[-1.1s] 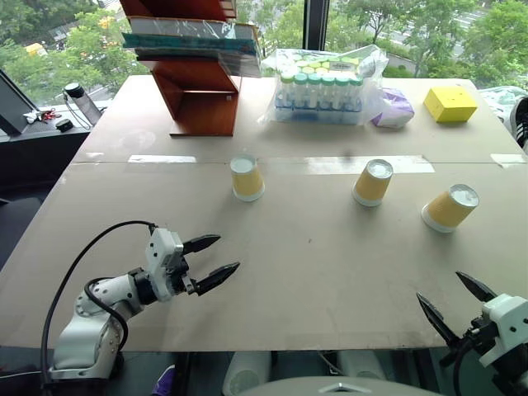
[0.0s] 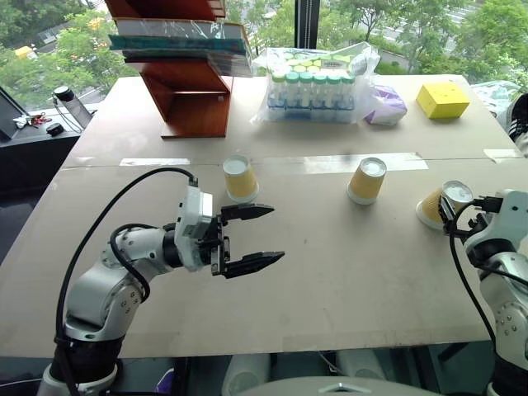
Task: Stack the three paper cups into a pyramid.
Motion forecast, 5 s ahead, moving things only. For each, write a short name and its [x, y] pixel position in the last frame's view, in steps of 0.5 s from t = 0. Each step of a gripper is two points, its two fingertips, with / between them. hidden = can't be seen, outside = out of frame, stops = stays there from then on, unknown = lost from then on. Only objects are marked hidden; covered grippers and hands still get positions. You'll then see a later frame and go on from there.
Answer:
yellow paper cup: [444, 205] [450, 205] [405, 217] [347, 234] [332, 233] stops
yellow paper cup: [241, 179] [241, 179] [241, 179] [241, 179] [242, 178] [243, 177] [248, 181] [256, 186] [275, 215] [288, 230] [288, 230]
left gripper: [275, 210]/[285, 253] [278, 214]/[289, 256] [260, 223]/[270, 266] [239, 235]/[248, 277] [232, 231]/[241, 270] [221, 195]/[240, 222] [225, 174]/[247, 193] [243, 172]/[261, 188] [268, 195]/[282, 219] [285, 209]/[296, 239] [284, 211]/[294, 246]
right gripper: [441, 196]/[472, 195] [443, 191]/[469, 190] [396, 211]/[419, 200] [337, 234]/[357, 212] [321, 243]/[342, 214] [339, 257]/[362, 216] [355, 262]/[380, 216] [363, 260]/[391, 217] [363, 262]/[394, 220] [365, 264]/[396, 223] [368, 263]/[400, 222]

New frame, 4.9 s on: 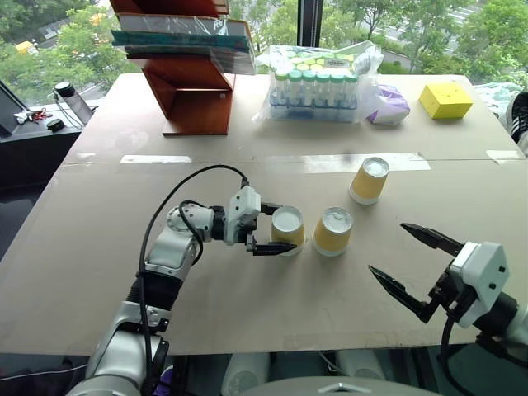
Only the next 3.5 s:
yellow paper cup: [288, 230] [288, 230] [295, 229] stops
yellow paper cup: [370, 181] [370, 181] [370, 181] [370, 181] [366, 180] [350, 176] [327, 194] [321, 199]
left gripper: [286, 210]/[297, 246] [275, 219]/[283, 245] [266, 221]/[271, 239] [250, 209]/[257, 237] [238, 204]/[246, 237] [233, 205]/[239, 240] [224, 206]/[227, 242] [222, 210]/[222, 246]
right gripper: [368, 265]/[400, 224] [367, 255]/[399, 215] [369, 235]/[401, 201] [371, 202]/[403, 179] [362, 182]/[393, 166] [338, 178]/[367, 154] [311, 202]/[336, 169] [309, 225]/[332, 182]

